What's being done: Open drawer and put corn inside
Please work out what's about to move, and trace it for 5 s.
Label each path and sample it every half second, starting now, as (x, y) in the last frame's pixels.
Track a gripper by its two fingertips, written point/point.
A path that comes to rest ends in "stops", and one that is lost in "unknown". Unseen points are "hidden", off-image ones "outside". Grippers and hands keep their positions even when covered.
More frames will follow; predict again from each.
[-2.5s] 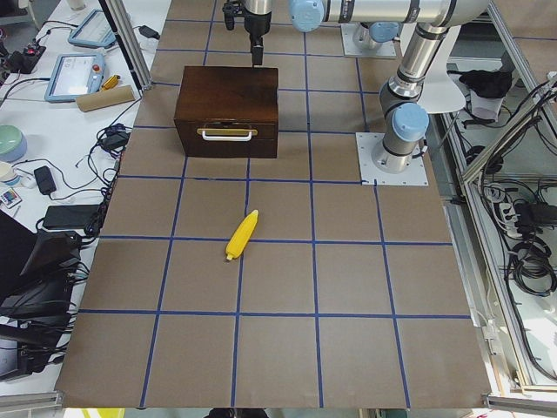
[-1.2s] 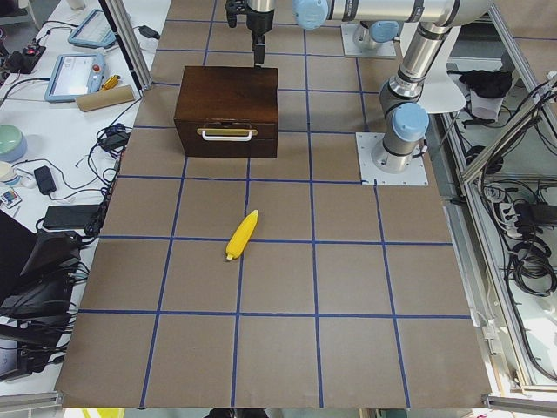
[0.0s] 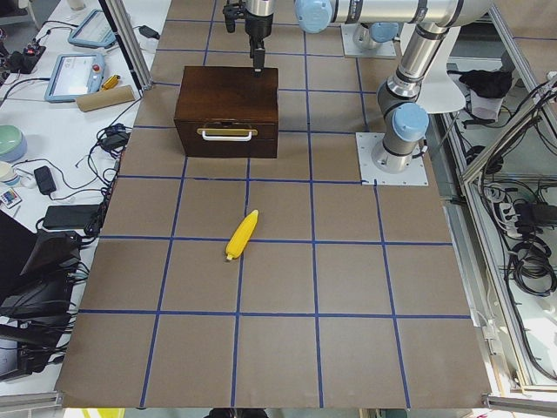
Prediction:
robot's left gripper: (256, 79)/(253, 62) (252, 114)/(249, 94) (253, 151)/(254, 128) (241, 172)/(243, 147) (231, 186)/(233, 161) (224, 170)/(226, 144) (222, 157)/(224, 132) (224, 159)/(226, 134) (228, 161)/(230, 137) (228, 163)/(229, 139) (225, 165)/(227, 141)

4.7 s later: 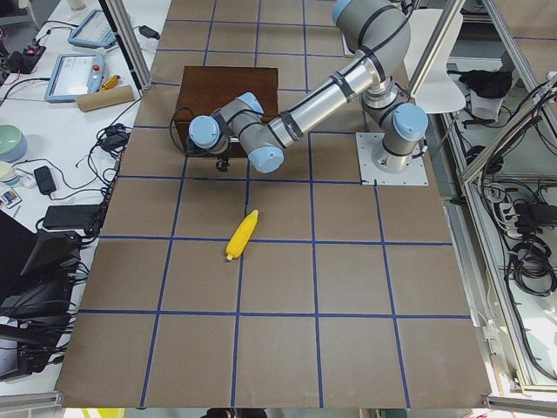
wooden drawer with white handle: (226, 132) (226, 133) (226, 135) (226, 137) (226, 141) (226, 145) (225, 148) stops
robot's left gripper: (227, 164)/(229, 140) (224, 166)/(226, 142) (223, 168)/(225, 144) (224, 175)/(226, 150) (226, 183)/(227, 158) (226, 188)/(227, 164) (228, 196)/(228, 171) (229, 199)/(228, 174) (227, 193)/(227, 167) (234, 184)/(234, 158) (241, 194)/(241, 168)

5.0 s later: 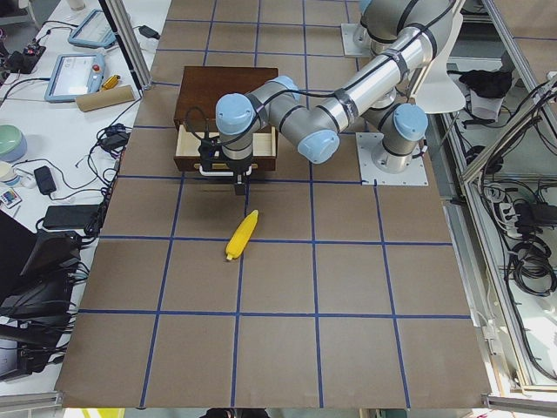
robot's left gripper: (241, 193)/(241, 167) (245, 217)/(243, 192) (241, 229)/(240, 205) (243, 236)/(242, 211) (243, 241)/(242, 216) (244, 244)/(243, 220) (244, 247)/(242, 224) (243, 248)/(242, 226) (243, 243)/(243, 233) stops

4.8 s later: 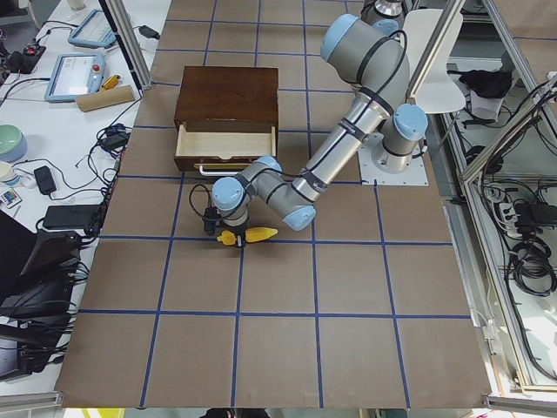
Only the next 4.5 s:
yellow corn cob: (247, 235) (246, 221) (245, 206) (244, 191) (235, 155) (231, 134) (227, 135) (225, 142) stops
robot's left gripper: (243, 242)/(243, 234) (242, 241)/(242, 233) (239, 229)/(239, 221) (239, 200)/(239, 191) (230, 165)/(231, 157) (225, 136)/(226, 129) (225, 142)/(227, 126) (225, 135)/(228, 114) (235, 97)/(237, 76) (245, 69)/(246, 50)

